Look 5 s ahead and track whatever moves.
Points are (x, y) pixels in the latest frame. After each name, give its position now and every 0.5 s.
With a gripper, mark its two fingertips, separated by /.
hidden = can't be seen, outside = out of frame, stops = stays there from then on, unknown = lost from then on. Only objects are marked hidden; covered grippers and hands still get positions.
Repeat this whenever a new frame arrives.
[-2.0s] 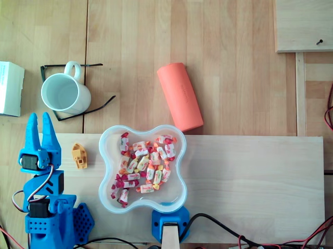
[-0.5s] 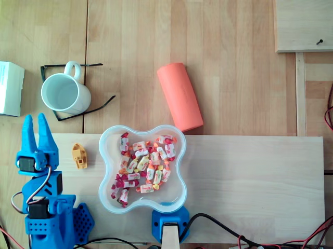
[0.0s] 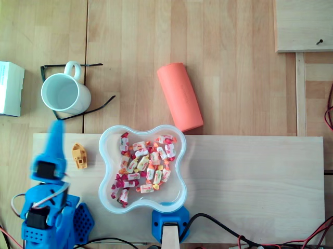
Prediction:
gripper: (64, 121)/(61, 122) (105, 139)/(115, 145) (120, 141)/(130, 146) (127, 155)/(137, 161) (123, 182)/(130, 191) (121, 183)/(126, 193) (115, 173)/(122, 181) (124, 180)/(130, 189) (123, 181)/(128, 191) (125, 179)/(130, 189) (123, 176)/(128, 185)

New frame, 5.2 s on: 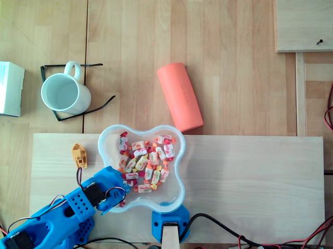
pink and white wrapped candy: (127, 183) (127, 183) (127, 183) (129, 183) (130, 180) (135, 174) (141, 170) (122, 141) (93, 113) (65, 96) (57, 86)
gripper: (123, 175)/(128, 185) (122, 176)/(128, 185) (123, 179)/(129, 189) (125, 178)/(130, 188) (127, 177)/(131, 185) (127, 177)/(129, 181) (138, 170)/(140, 174) (128, 149)/(132, 152) (86, 113)/(90, 114) (63, 98)/(67, 98) (57, 90)/(61, 90)

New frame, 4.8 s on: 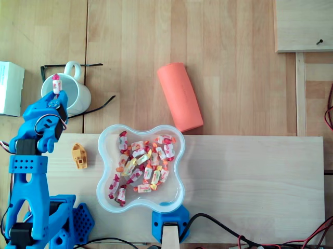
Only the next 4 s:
pink and white wrapped candy: (57, 86) (57, 86) (58, 86) (69, 97) (70, 98) (70, 98) hidden (70, 98) (70, 98)
gripper: (56, 90)/(61, 90) (57, 91)/(61, 90) (57, 91)/(63, 90) (52, 91)/(64, 89) (52, 91)/(58, 90) (63, 90)/(64, 90) (88, 94)/(88, 94) (76, 119)/(76, 119) (61, 123)/(61, 123)

